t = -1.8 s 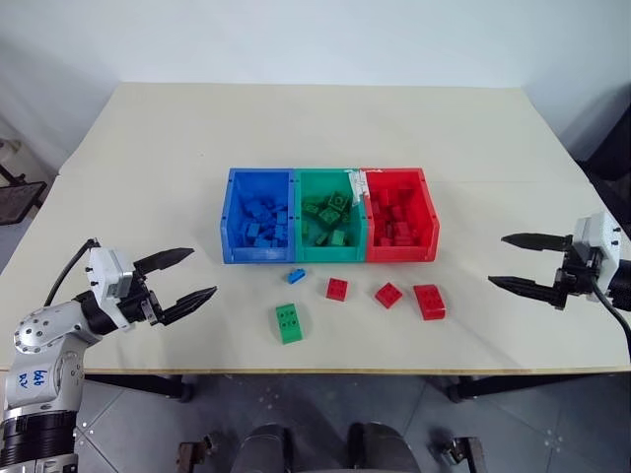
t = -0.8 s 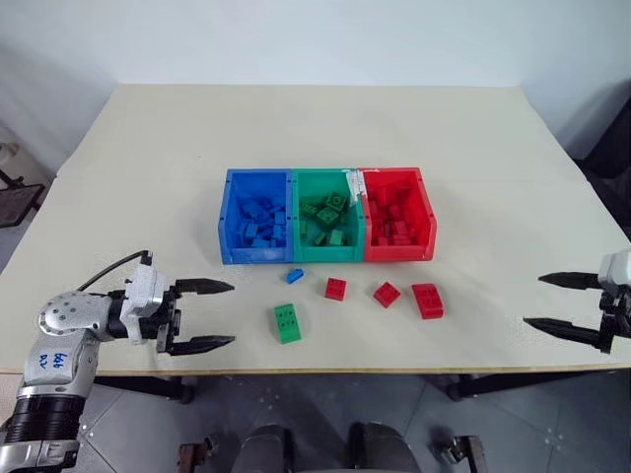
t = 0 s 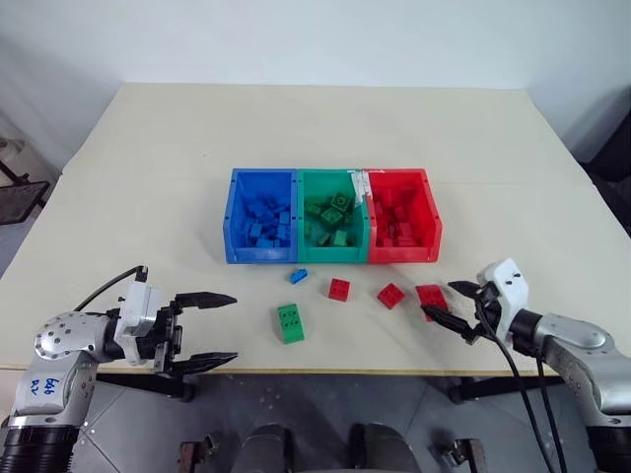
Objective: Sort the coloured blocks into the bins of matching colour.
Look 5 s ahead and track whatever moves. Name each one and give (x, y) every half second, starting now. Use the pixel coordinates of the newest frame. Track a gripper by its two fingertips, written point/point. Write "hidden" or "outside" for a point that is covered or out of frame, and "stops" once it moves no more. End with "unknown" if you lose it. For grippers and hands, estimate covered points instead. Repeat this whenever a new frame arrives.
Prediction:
large red block: (432, 303) (434, 291) (444, 238) (411, 223) (386, 227) stops
small red square block: (390, 296) (390, 296) (387, 295) (388, 295) (390, 296) (389, 295) (390, 295) (390, 296) (399, 274) (400, 230) (402, 213)
left gripper: (238, 301)/(239, 354) (239, 297)/(243, 351) (230, 284)/(237, 335) (225, 276)/(235, 325) (219, 272)/(230, 319) (206, 277)/(216, 324) (195, 290)/(204, 342) (195, 294)/(204, 348) (198, 291)/(206, 344) (203, 285)/(210, 337) (206, 279)/(213, 330)
right gripper: (448, 284)/(421, 306) (446, 291)/(429, 303) (455, 241)/(437, 252) (443, 208)/(418, 229) (459, 237)/(442, 273) (476, 268)/(471, 311) (425, 271)/(423, 314) (388, 278)/(387, 313) (397, 261)/(390, 289) (406, 208)/(389, 243) (428, 220)/(416, 261)

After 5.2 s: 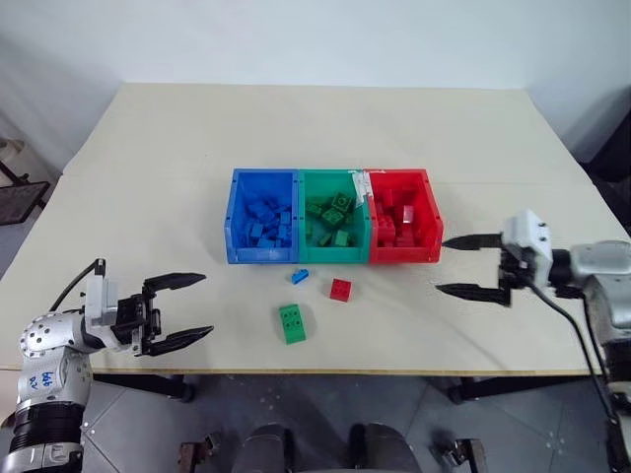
small red square block: (340, 290) (337, 290) (340, 290) (337, 289) (345, 277) (380, 248) (403, 235) (405, 237) (408, 237) (411, 237) (416, 238)
left gripper: (206, 276)/(214, 327) (204, 275)/(213, 323) (203, 280)/(211, 330) (197, 294)/(206, 347) (197, 294)/(206, 348) (202, 286)/(211, 339) (205, 283)/(214, 334) (207, 286)/(216, 337) (222, 303)/(246, 347) (248, 306)/(289, 332) (270, 313)/(317, 333)
right gripper: (441, 243)/(435, 287) (529, 290)/(524, 336) (412, 278)/(401, 318) (355, 279)/(344, 312) (347, 268)/(338, 287) (387, 239)/(371, 258) (407, 196)/(385, 230) (458, 237)/(454, 280) (459, 237)/(459, 282) (440, 254)/(453, 302) (430, 249)/(444, 296)

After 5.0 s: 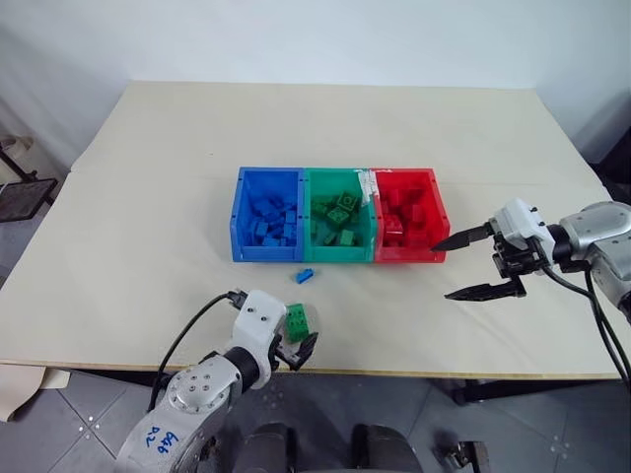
small red square block: (411, 214) (416, 215) (415, 215) (415, 215) (414, 215) (416, 215) (416, 215) (418, 216) (419, 216) (418, 216) (424, 217)
small red square block: (416, 238) (421, 240) (420, 240) (420, 240) (419, 240) (421, 240) (421, 240) (423, 241) (424, 241) (423, 241) (429, 243)
green rectangular block: (296, 322) (301, 322) (305, 328) (303, 327) (296, 323) (283, 319) (284, 319) (286, 319) (280, 310) (285, 283) (334, 211)
left gripper: (270, 313)/(317, 333) (279, 314)/(324, 325) (283, 320)/(330, 330) (284, 320)/(328, 330) (282, 317)/(314, 322) (258, 302)/(288, 310) (262, 310)/(307, 319) (265, 312)/(311, 320) (269, 307)/(293, 314) (274, 283)/(295, 289) (322, 209)/(344, 218)
right gripper: (430, 249)/(444, 296) (434, 248)/(448, 296) (443, 249)/(456, 297) (438, 252)/(450, 300) (437, 248)/(449, 296) (436, 249)/(447, 296) (438, 250)/(449, 297) (448, 251)/(459, 301) (453, 237)/(464, 287) (454, 235)/(461, 284) (464, 236)/(467, 286)

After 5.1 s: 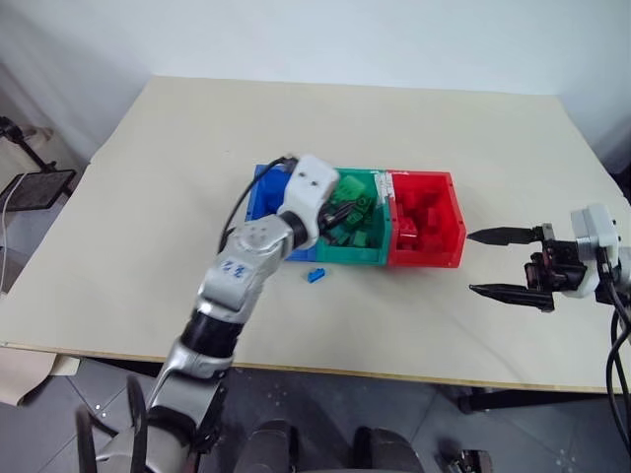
green rectangular block: (346, 194) (334, 219) (332, 221) (330, 221) (330, 222) (332, 221) (336, 220) (334, 220) (333, 220) stops
small blue block: (315, 275) (311, 275) (309, 275) (308, 275) (308, 275) (309, 275) (313, 275) (309, 274) (306, 272) (294, 247) (278, 212)
left gripper: (334, 192)/(356, 202) (344, 177)/(387, 192) (296, 226)/(333, 249) (248, 280)/(278, 313) (240, 297)/(267, 333) (273, 280)/(303, 311) (303, 267)/(331, 290) (303, 267)/(322, 283) (303, 267)/(313, 277) (292, 238)/(306, 250) (275, 197)/(298, 212)
right gripper: (466, 236)/(468, 287) (485, 252)/(482, 304) (482, 248)/(480, 297) (478, 243)/(476, 290) (478, 241)/(478, 287) (485, 247)/(485, 295) (492, 249)/(492, 300) (489, 245)/(488, 295) (486, 241)/(484, 290) stops

